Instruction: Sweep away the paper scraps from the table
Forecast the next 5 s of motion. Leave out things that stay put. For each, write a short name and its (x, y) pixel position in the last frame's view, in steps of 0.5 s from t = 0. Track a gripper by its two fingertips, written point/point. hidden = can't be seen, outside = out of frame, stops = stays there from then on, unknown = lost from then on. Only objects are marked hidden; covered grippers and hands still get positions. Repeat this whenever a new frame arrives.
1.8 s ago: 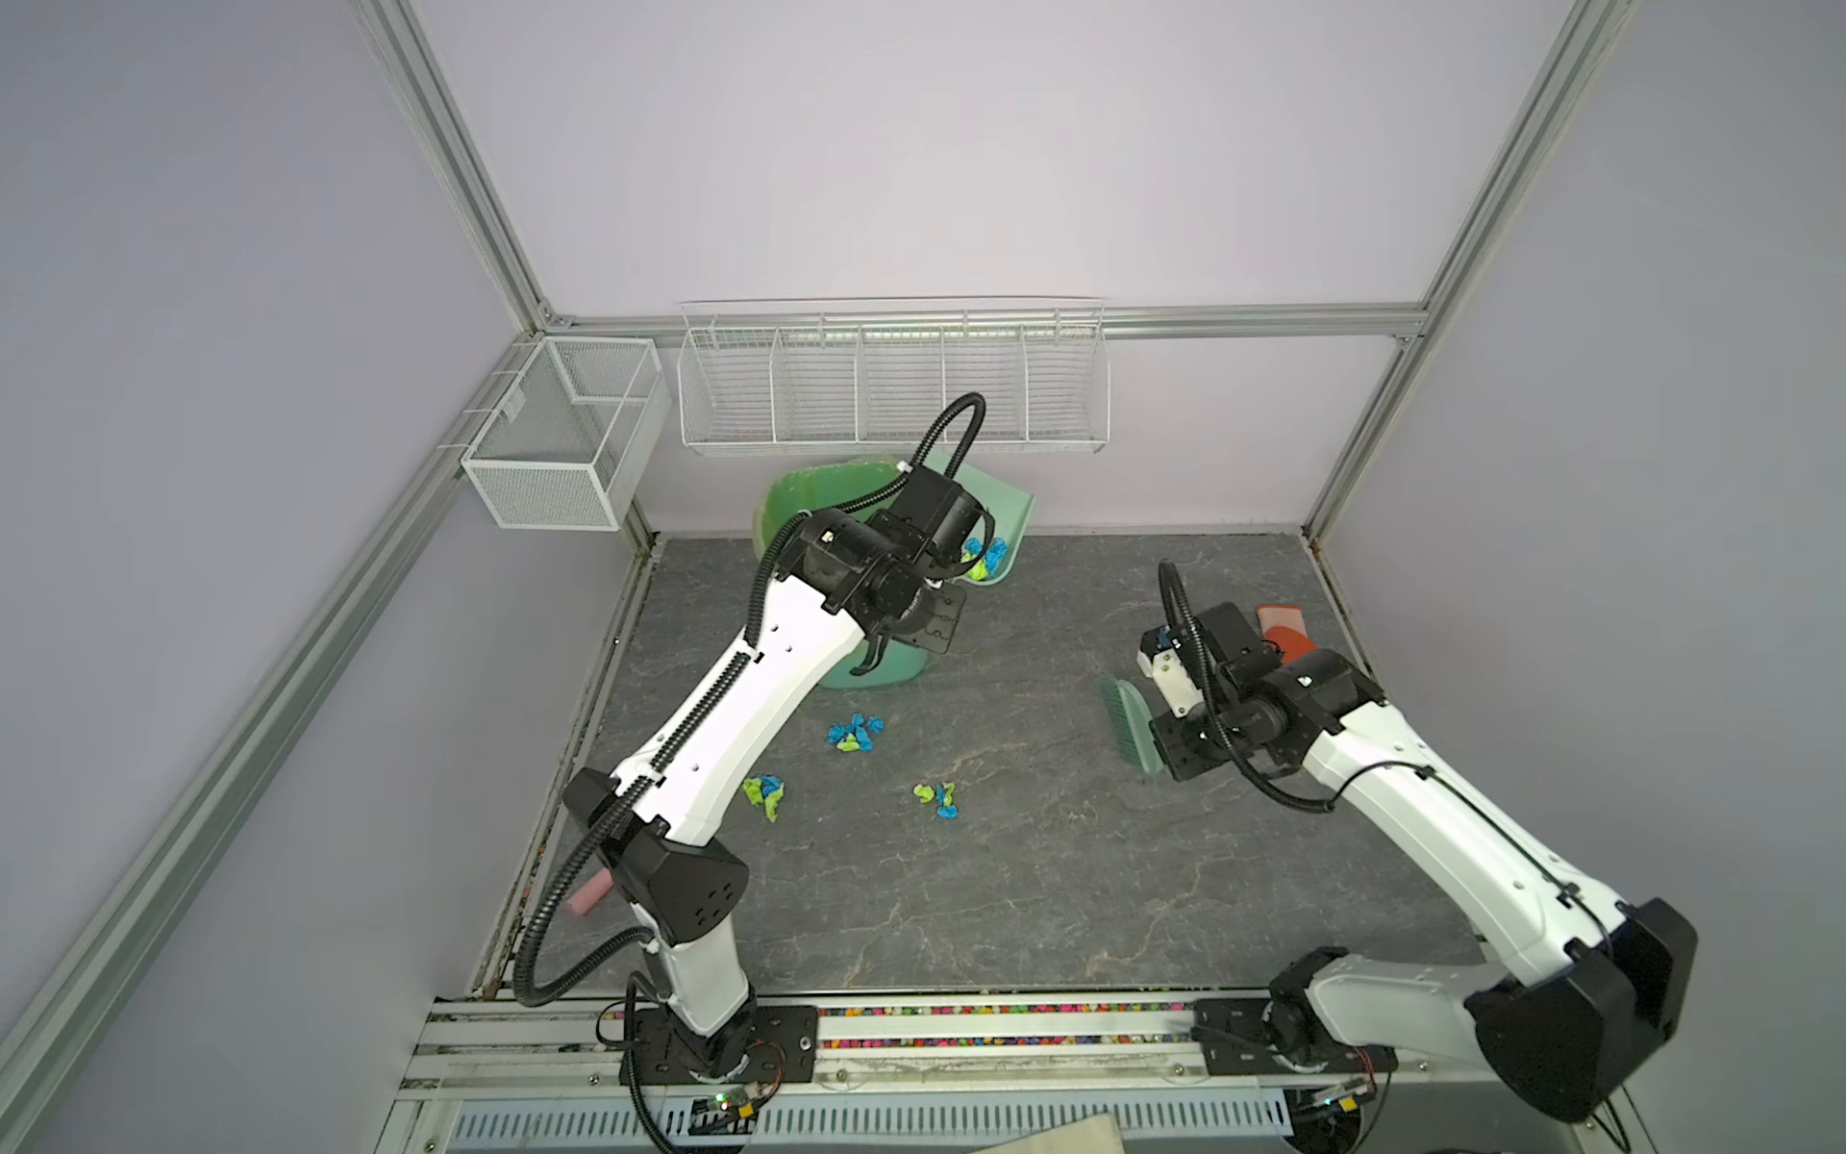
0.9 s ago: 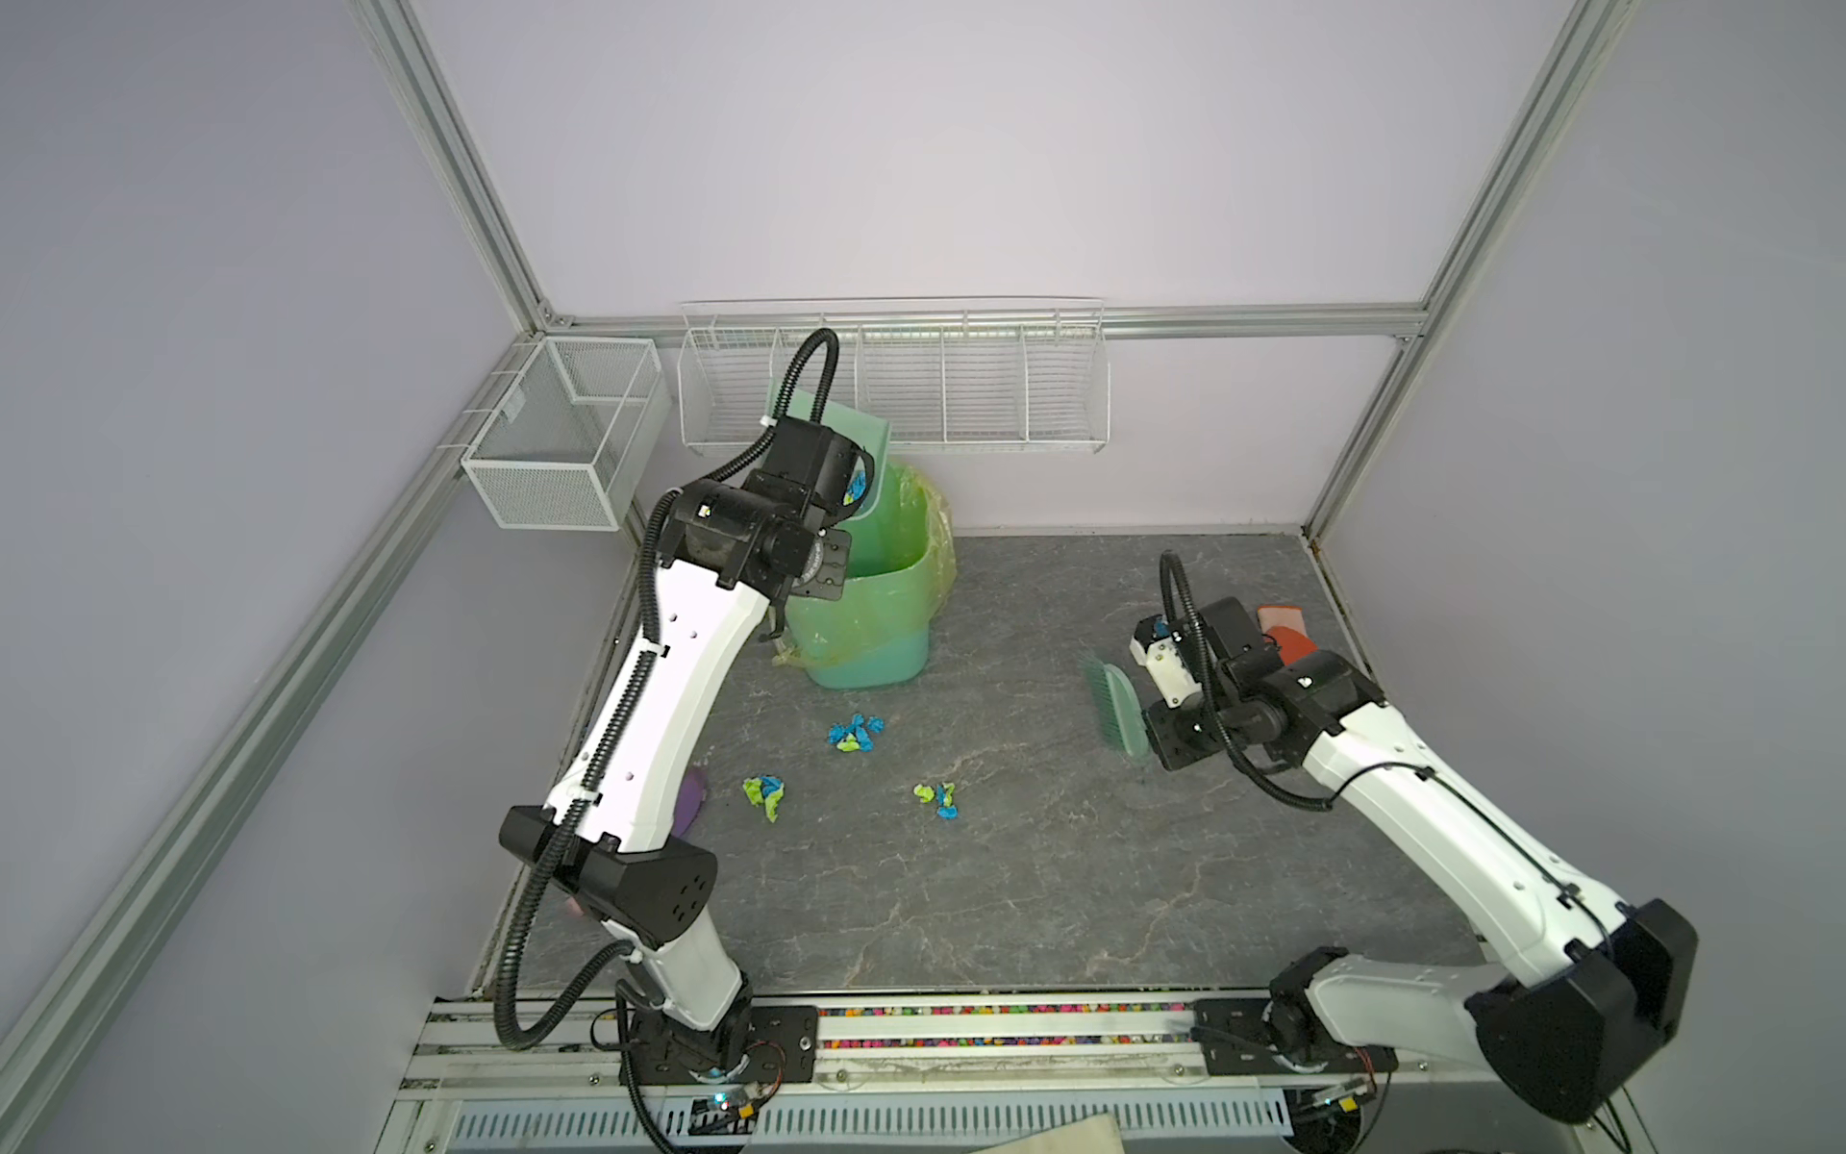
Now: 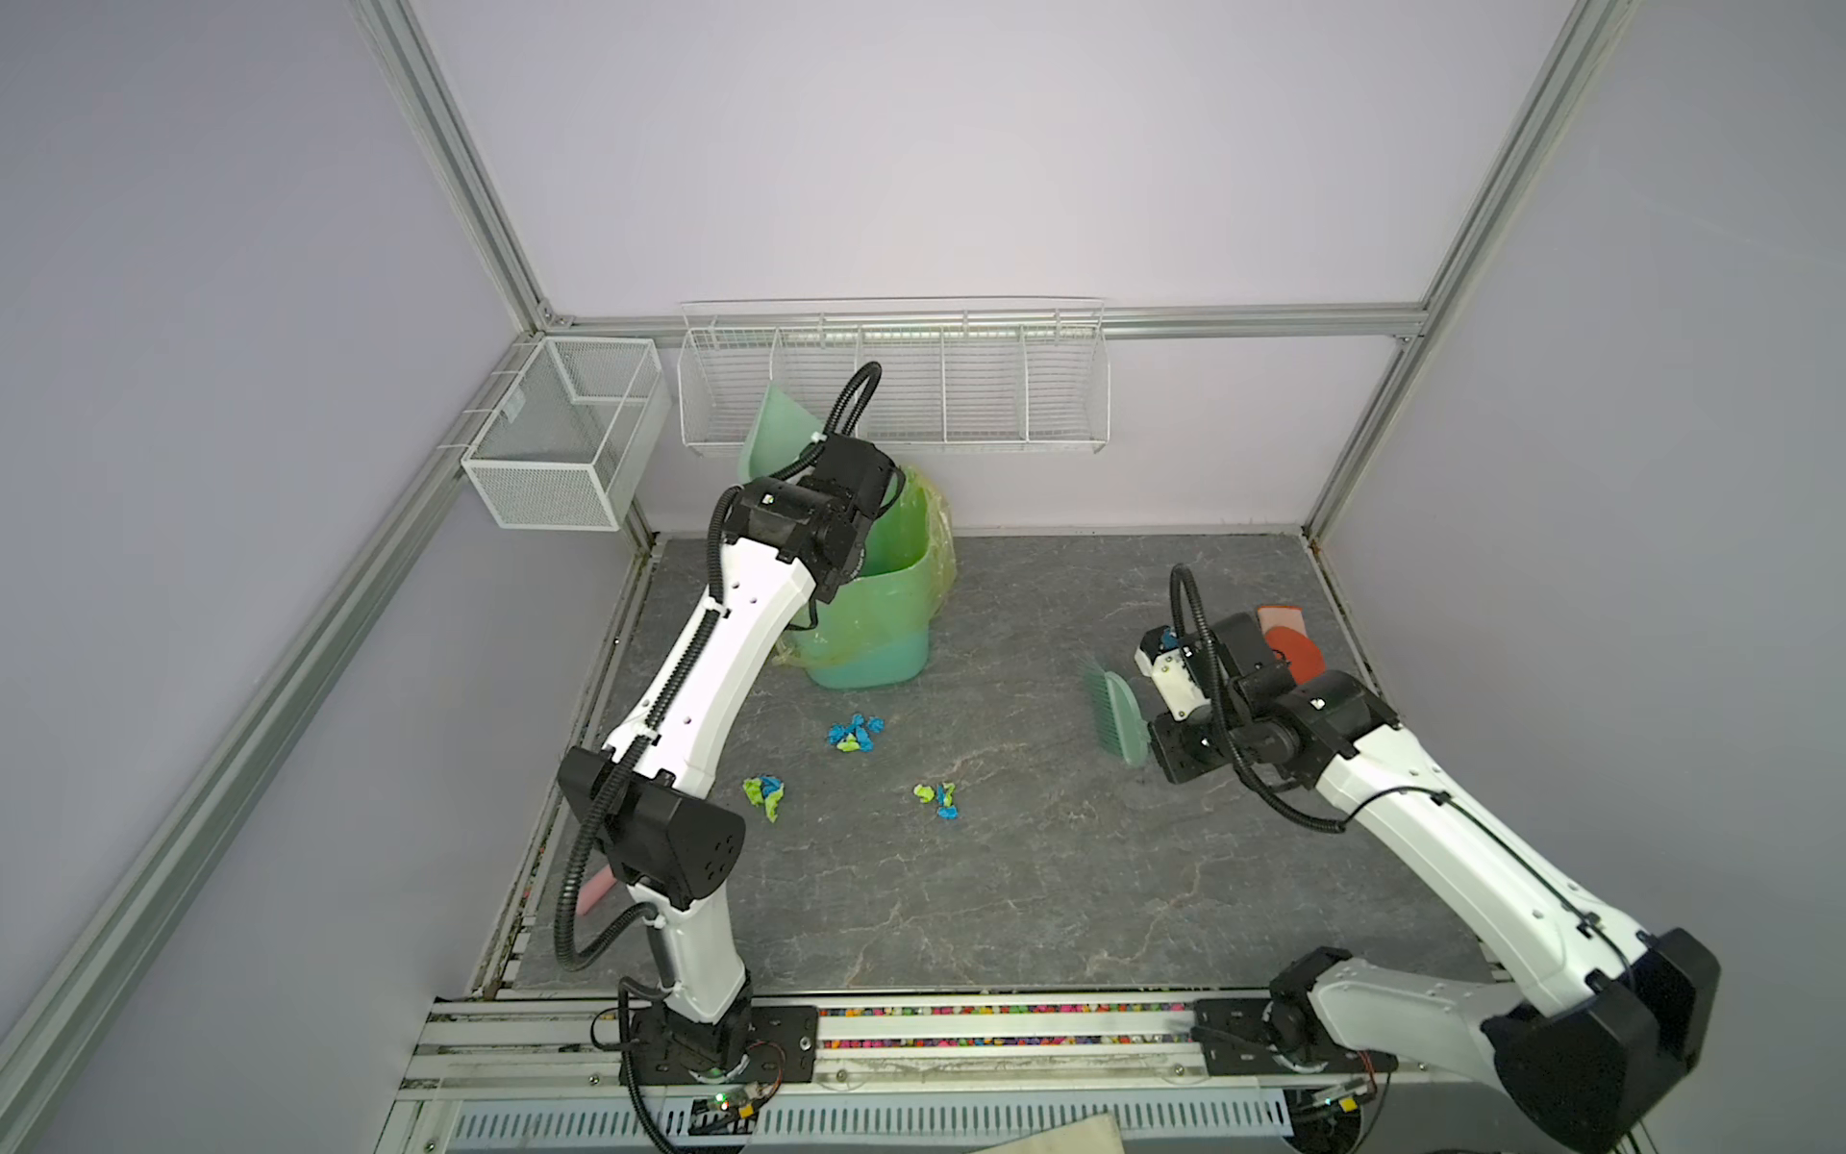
mint green dustpan: (790, 459) (836, 490) (851, 514) (842, 493) (836, 464) (866, 493) (904, 533) (934, 567) (929, 578) (924, 595) (919, 619)
mint green hand brush: (1128, 721) (1122, 721) (1119, 721) (1116, 721) (1108, 707) (1077, 713) (1046, 724) (1011, 738) (961, 774) (947, 784) (990, 758)
green paper scrap: (923, 793) (923, 793) (923, 793) (923, 793) (923, 793) (923, 793) (923, 793) (923, 793) (920, 791) (908, 788) (914, 749)
robot's left gripper: (761, 557)/(763, 557) (785, 577)/(787, 578) (791, 577)/(791, 578) (782, 568)/(783, 569) (783, 559)/(785, 560) (811, 582)/(813, 583) (868, 633)/(870, 634) (870, 660)/(872, 661) (867, 669)/(869, 669) (859, 689)/(861, 689) (860, 717)/(861, 718)
robot's right gripper: (1157, 743)/(1161, 741) (1155, 746)/(1159, 744) (1151, 745)/(1155, 743) (1149, 745)/(1153, 743) (1138, 731)/(1143, 729) (1118, 727)/(1122, 726) (1093, 731)/(1097, 729) (1059, 755)/(1063, 754) (1004, 787)/(1007, 786) (984, 788)/(988, 787) (1042, 759)/(1046, 758)

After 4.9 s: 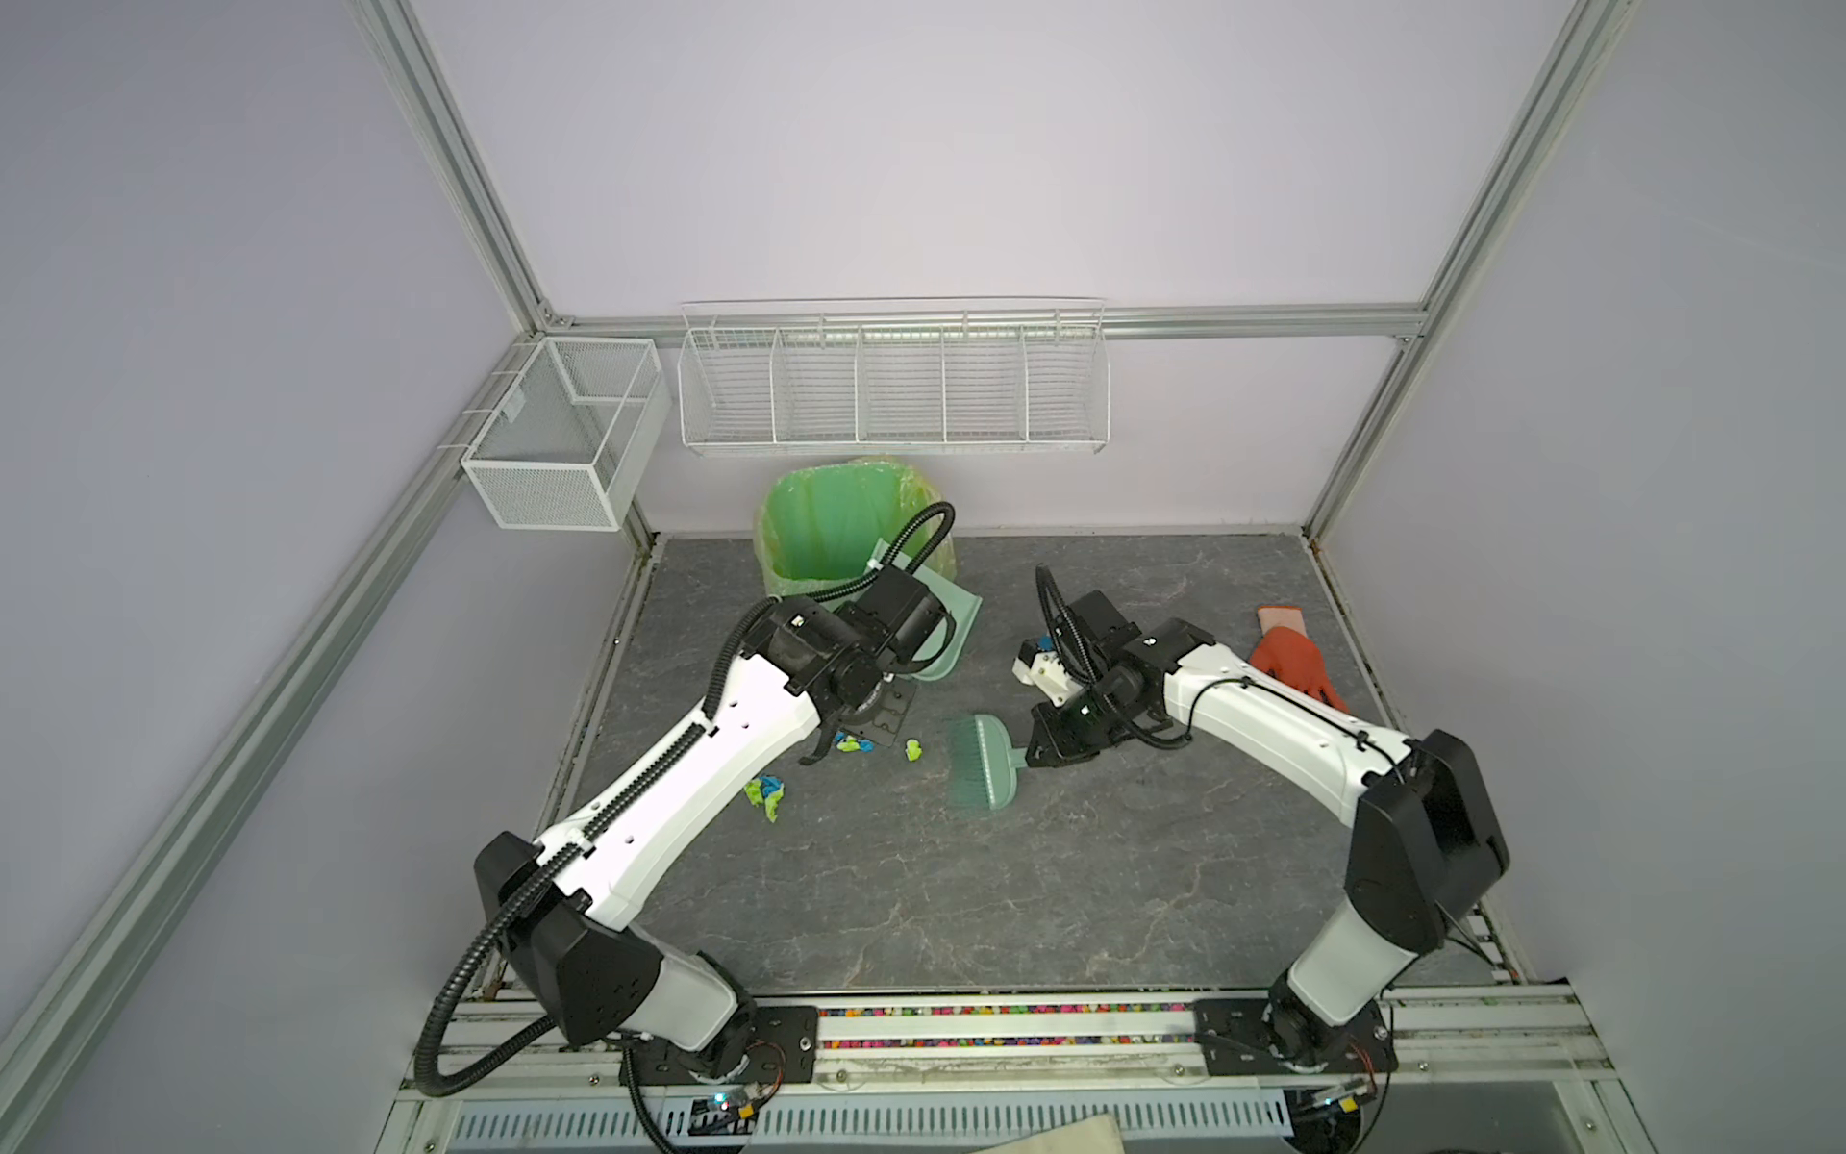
mint green dustpan: (920, 617) (914, 628) (906, 630) (901, 631) (900, 632) (900, 632) (898, 634) (909, 651) (928, 685) (952, 730) (963, 788)
mint green hand brush: (989, 762) (993, 745) (969, 732) (943, 734) (948, 737) (936, 730) (921, 731) (964, 737) (1014, 720) (1073, 695) (1079, 681)
green paper scrap: (914, 750) (912, 746) (912, 744) (903, 743) (897, 741) hidden hidden hidden hidden (995, 744) (995, 744)
robot's left gripper: (859, 709)/(861, 709) (859, 730)/(861, 731) (847, 722)/(848, 723) (841, 726)/(843, 727) (841, 726)/(843, 727) (841, 726)/(843, 727) (838, 728)/(840, 729) (843, 736)/(845, 737) (866, 772)/(868, 772) (883, 815)/(885, 815) (893, 874)/(895, 874)
robot's right gripper: (1031, 763)/(1034, 762) (1054, 744)/(1058, 743) (1008, 737)/(1011, 736) (979, 731)/(983, 731) (989, 729)/(992, 729) (972, 726)/(976, 726) (955, 722)/(959, 723) (995, 735)/(999, 736) (1055, 727)/(1059, 728) (1103, 690)/(1107, 689) (1099, 677)/(1103, 675)

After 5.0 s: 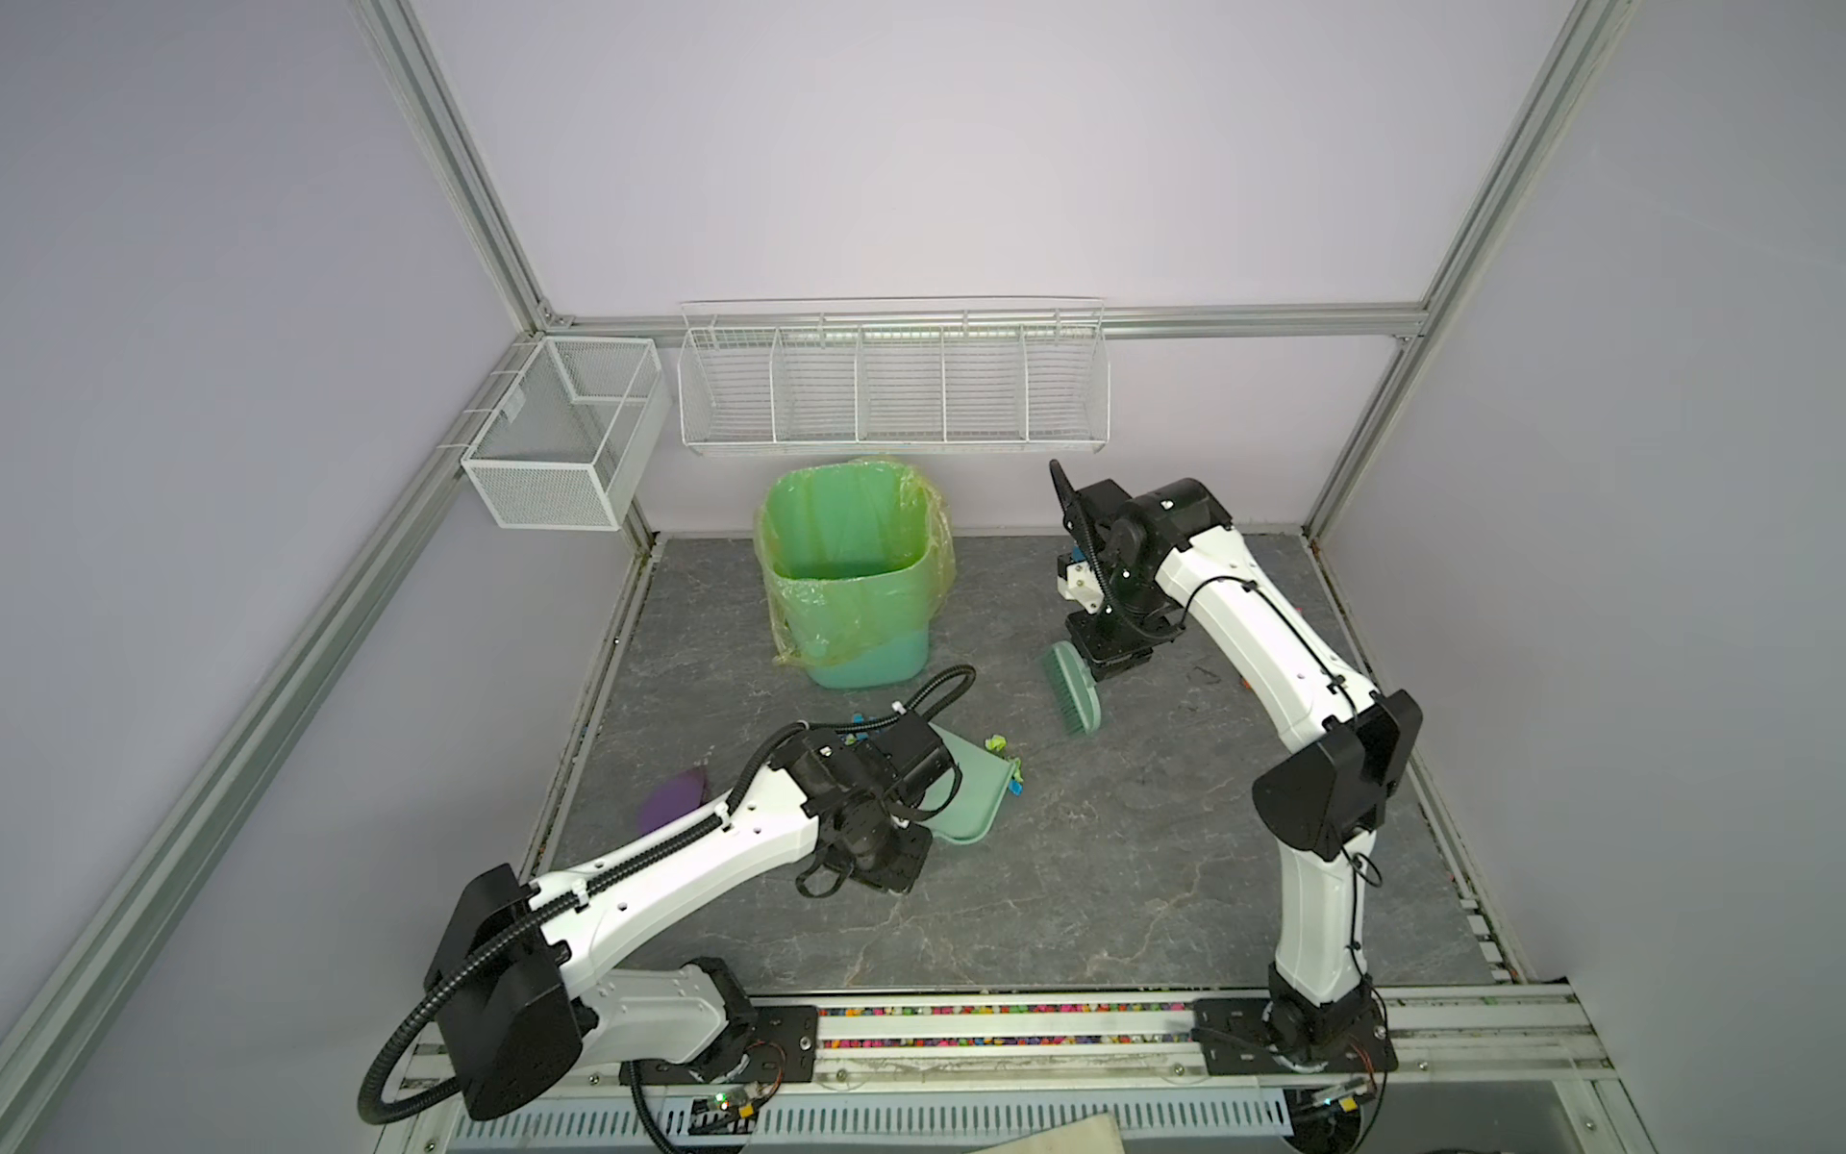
mint green dustpan: (963, 788) (970, 808) (977, 830) (984, 840) (985, 838) (982, 835) stops
mint green hand brush: (1079, 681) (1062, 681) (1051, 672) (1043, 686) (1035, 702) (1027, 705) (1019, 708) (1013, 729) (1010, 761) (1008, 741) (1001, 715)
blue and green paper scraps: (1012, 779) (1012, 779) (1012, 779) (1012, 779) (1009, 780) (1002, 783) (995, 786) (988, 806) (982, 836) stops
robot's left gripper: (893, 874)/(895, 874) (900, 894)/(901, 894) (910, 905)/(912, 906) (919, 913)/(920, 913) (927, 907)/(928, 908) (927, 907)/(929, 908) (919, 902)/(921, 903) stops
robot's right gripper: (1099, 677)/(1103, 675) (1072, 679)/(1076, 677) (1071, 666)/(1074, 664) (1059, 676)/(1063, 674) (1047, 727)/(1050, 724) (1051, 734)/(1054, 731) (1036, 692)/(1040, 689) (1030, 718)/(1033, 715) (1033, 767)/(1036, 763) (1048, 692)/(1052, 690) (1018, 708)/(1021, 705)

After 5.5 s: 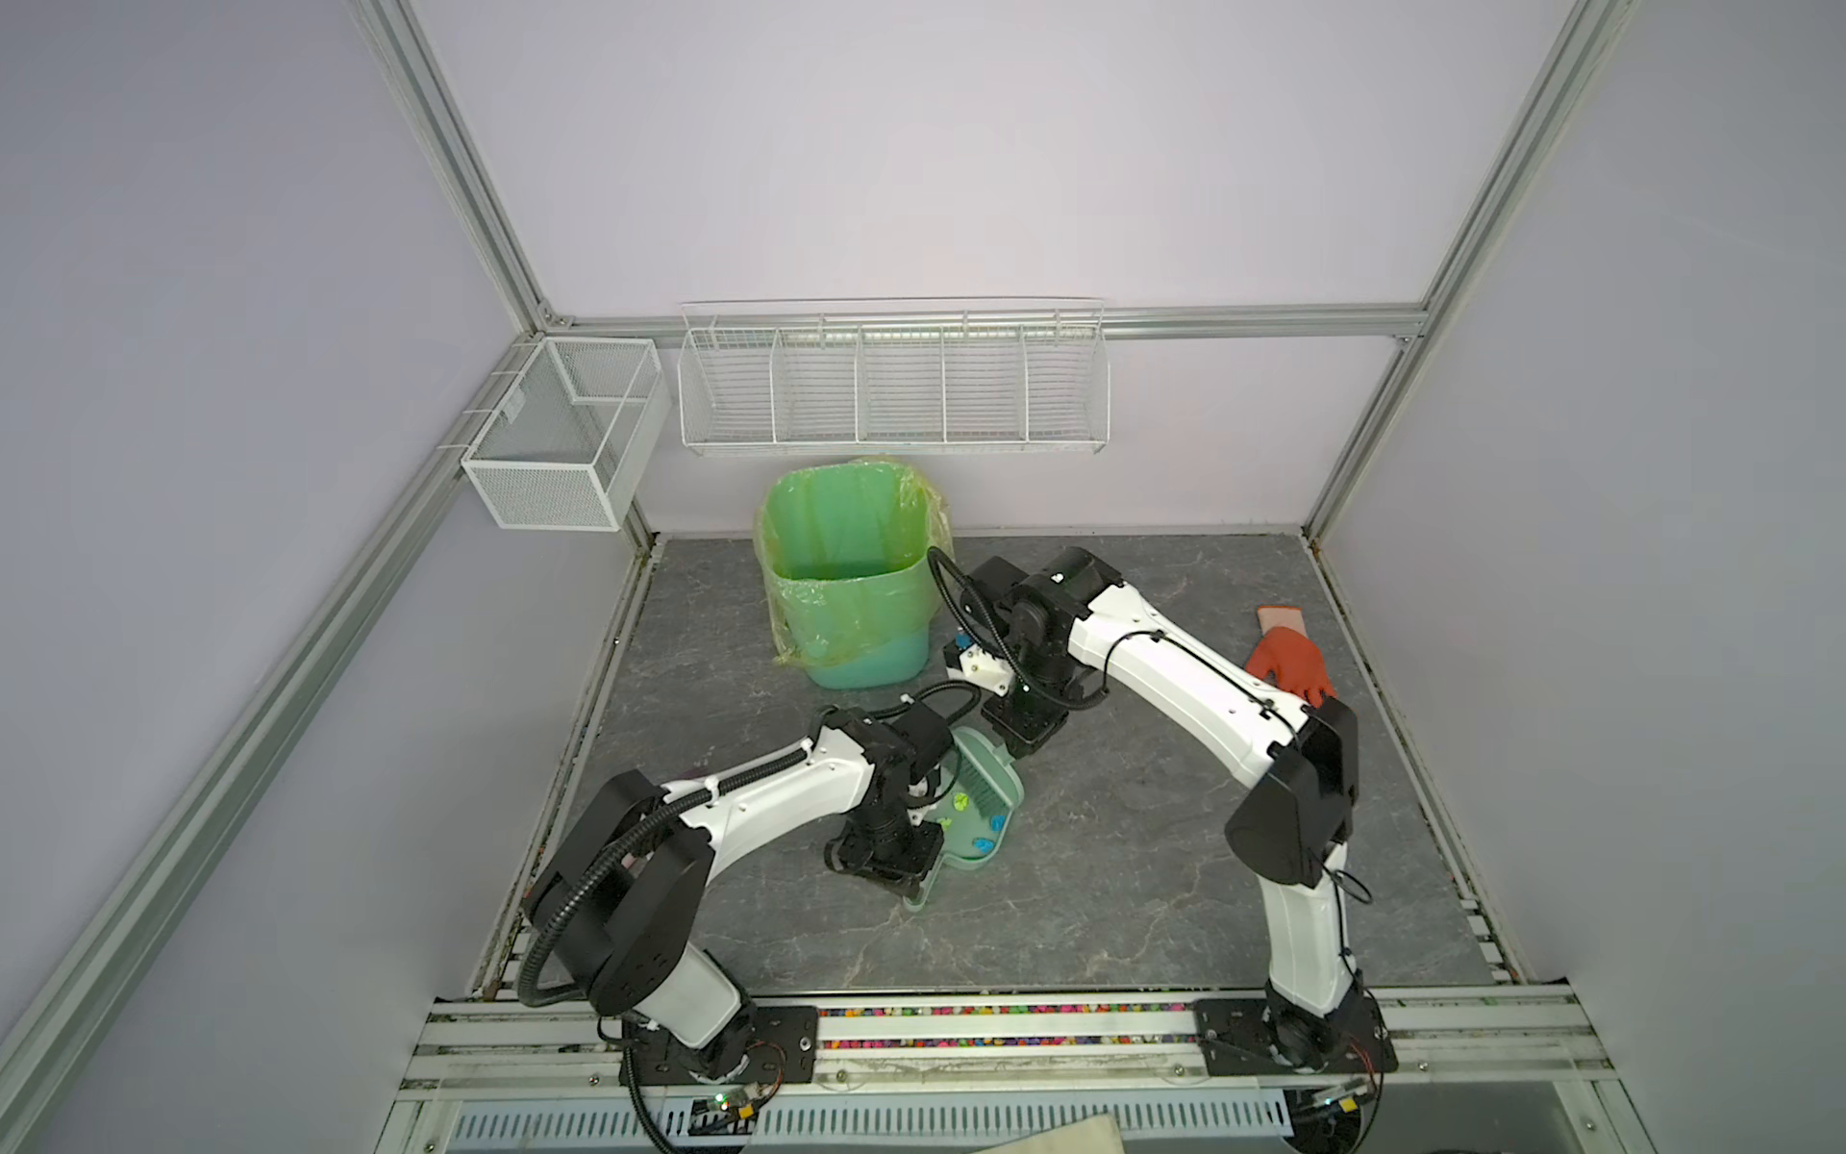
mint green dustpan: (966, 822) (966, 816) (965, 805) (971, 773) (980, 717) (989, 660) (1009, 599) (970, 546) (917, 493) (859, 487) (830, 484)
mint green hand brush: (992, 762) (1001, 756) (1006, 742) (1069, 712) (1107, 722) (1145, 733) stops
green paper scrap: (960, 799) (960, 796) (956, 785) (966, 754) (976, 714) (987, 675) (1004, 622) (968, 573) (920, 525) hidden hidden
blue and green paper scraps: (984, 831) (984, 831) (984, 820) (985, 789) (991, 739) (998, 689) (1015, 631) (980, 580) (932, 531) hidden hidden
robot's left gripper: (909, 893)/(911, 893) (909, 887)/(910, 887) (910, 871)/(912, 872) (911, 848)/(913, 848) (919, 800)/(921, 800) (929, 747)/(931, 747) (948, 684)/(950, 685) (926, 627)/(928, 628) (870, 584)/(871, 585) (826, 591)/(828, 592) (782, 570)/(784, 571)
robot's right gripper: (1017, 754)/(1020, 751) (1032, 751)/(1035, 748) (1039, 744)/(1043, 742) (1113, 716)/(1117, 715) (1147, 726)/(1152, 725) (1164, 739)/(1169, 738) stops

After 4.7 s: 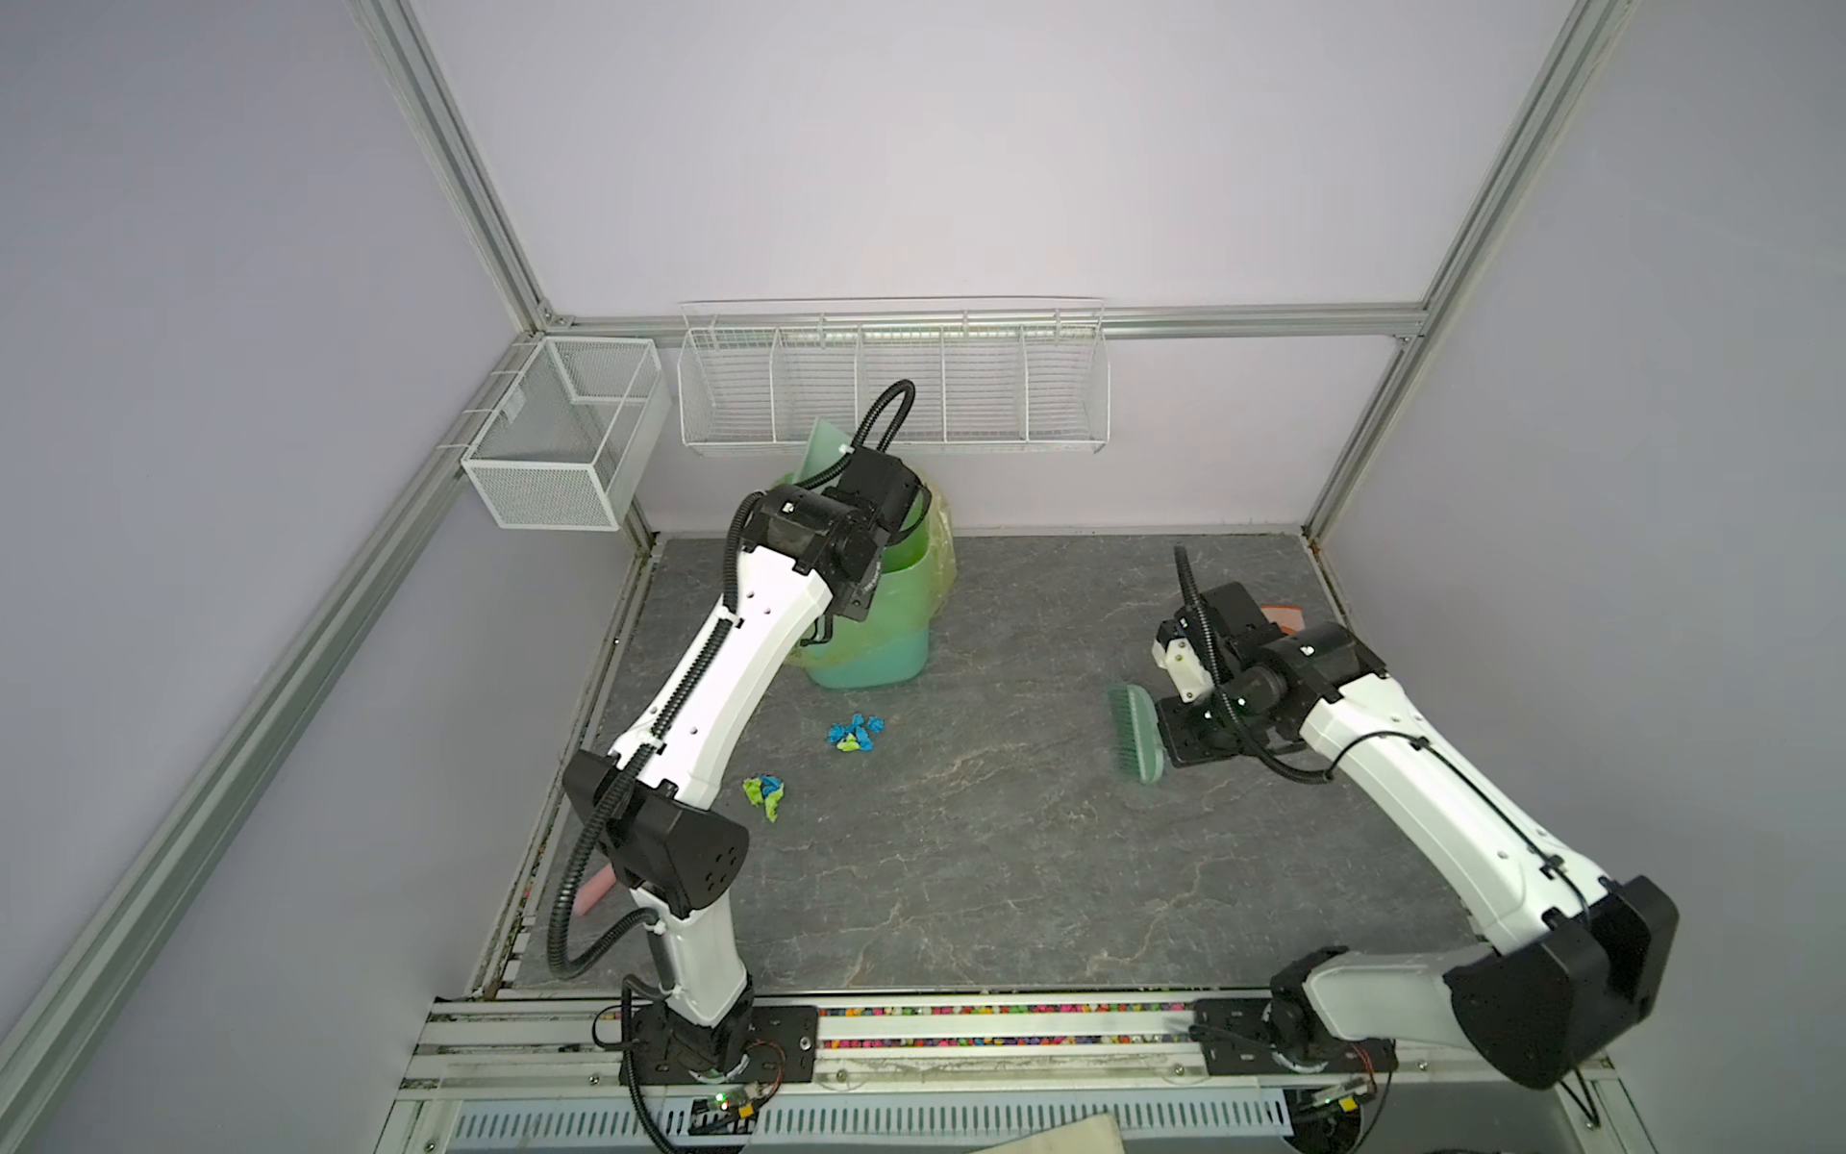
mint green dustpan: (836, 485) (826, 483) (817, 483) (821, 494) (806, 471) (841, 499) (865, 568) (880, 638) (880, 666) stops
mint green hand brush: (1145, 733) (1145, 731) (1145, 730) (1140, 730) (1128, 725) (1093, 715) (1041, 701) (992, 708) (949, 713) (900, 741) (881, 725)
robot's left gripper: (811, 585)/(812, 586) (764, 573)/(766, 573) (775, 566)/(776, 568) (768, 566)/(769, 567) (755, 569)/(756, 570) (784, 602)/(787, 603) (805, 677)/(807, 677) (829, 743)/(831, 743) (832, 763)/(833, 763) stops
robot's right gripper: (1171, 747)/(1176, 746) (1169, 744)/(1174, 743) (1170, 749)/(1174, 748) (1168, 747)/(1173, 746) (1159, 745)/(1164, 745) (1123, 732)/(1128, 732) (1073, 718)/(1077, 718) (1029, 714)/(1033, 714) (990, 722)/(993, 723) (932, 747)/(935, 748) (898, 727)/(901, 728)

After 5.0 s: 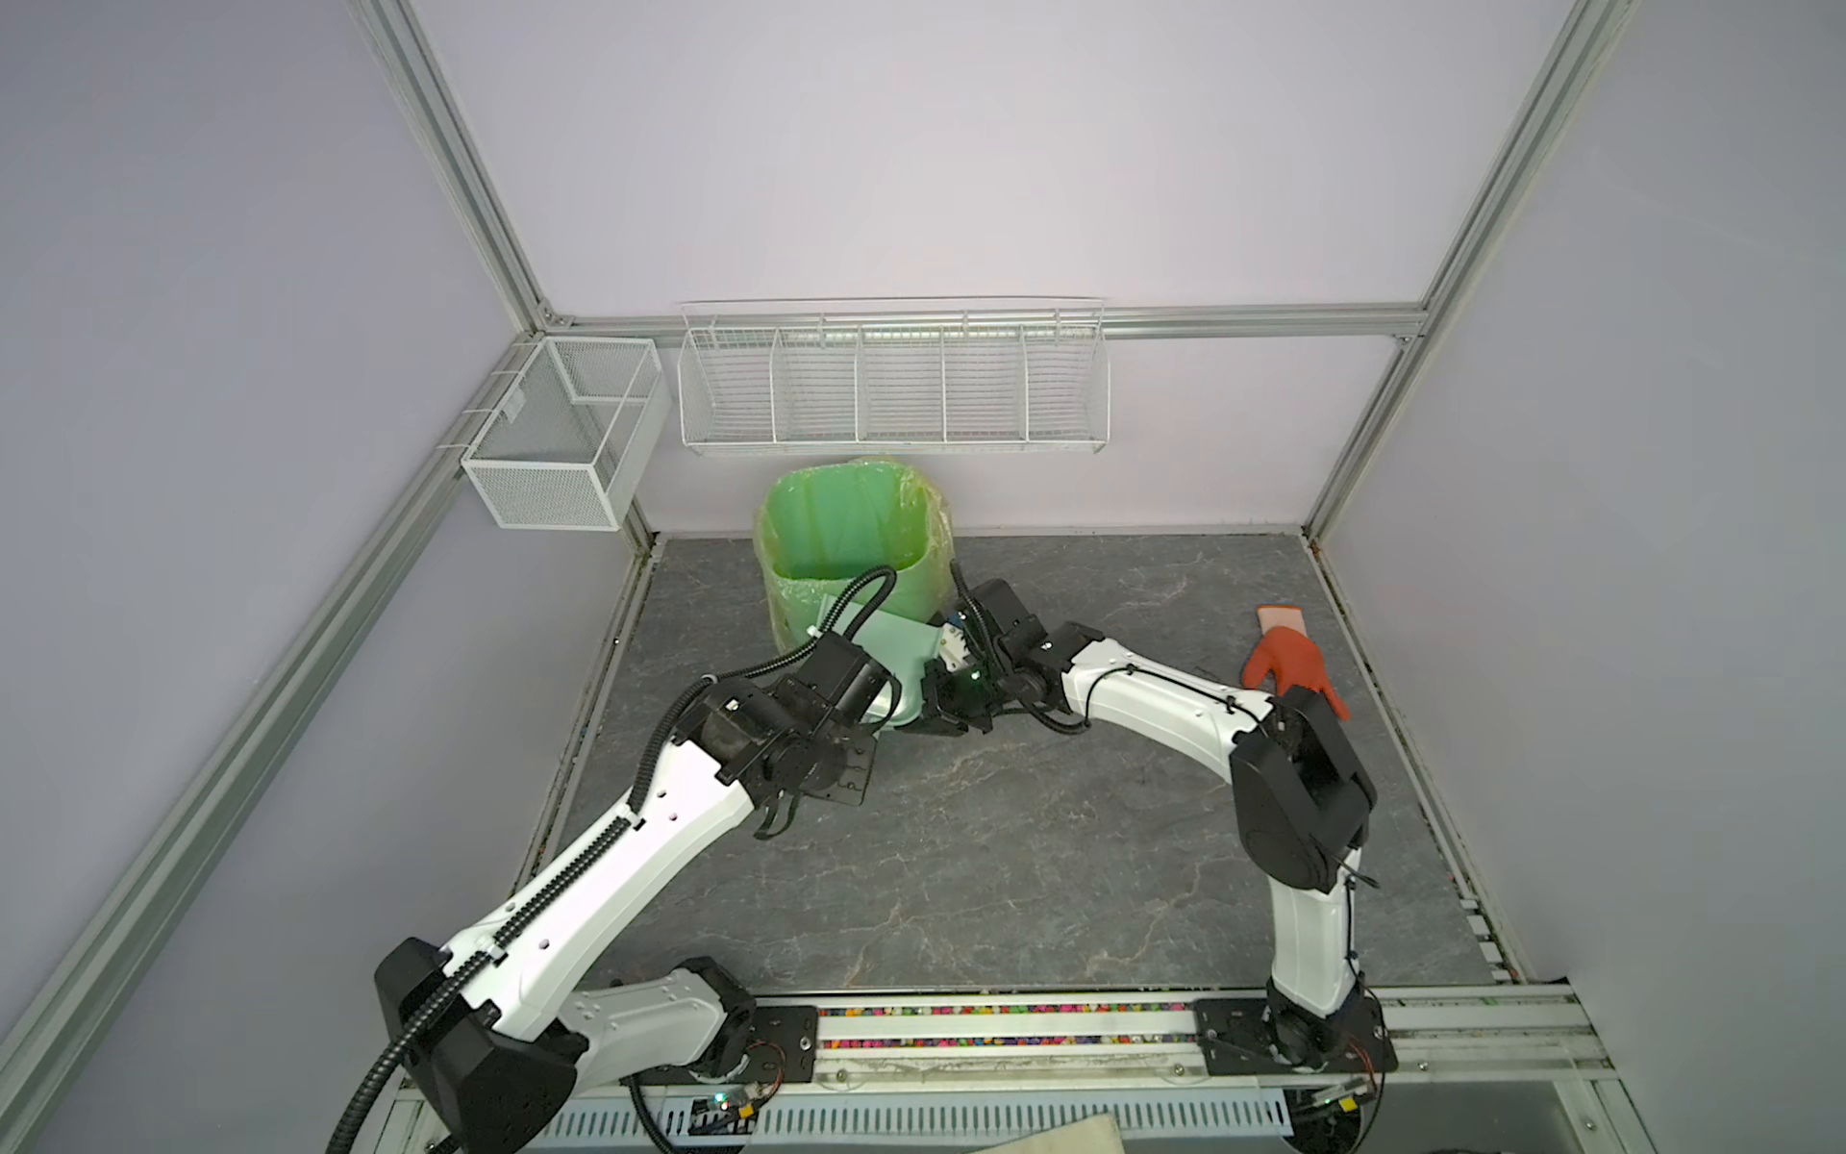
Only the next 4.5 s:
mint green dustpan: (880, 669) (893, 680) (909, 690) (931, 708) (943, 708) (948, 725) (952, 743) (961, 769) (971, 789) (975, 805)
mint green hand brush: (880, 724) (895, 729) (960, 728) (1017, 725) (1038, 700) (1077, 686) (1112, 672) (1095, 667) (1083, 669) (1066, 665)
robot's left gripper: (836, 767)/(838, 768) (839, 772)/(841, 773) (854, 777)/(856, 777) (880, 799)/(881, 800) (894, 799)/(896, 800) (900, 798)/(901, 798) (900, 833)/(902, 834) (911, 864)/(913, 864) (920, 879)/(922, 879) (919, 888)/(920, 888)
robot's right gripper: (896, 726)/(899, 728) (917, 736)/(920, 737) (1005, 734)/(1008, 736) (1059, 727)/(1062, 729) (1078, 713)/(1082, 714) (1123, 711)/(1127, 711) (1142, 675)/(1146, 674) (1119, 672)/(1123, 671) (1107, 668)/(1111, 666) (1082, 657)/(1086, 655)

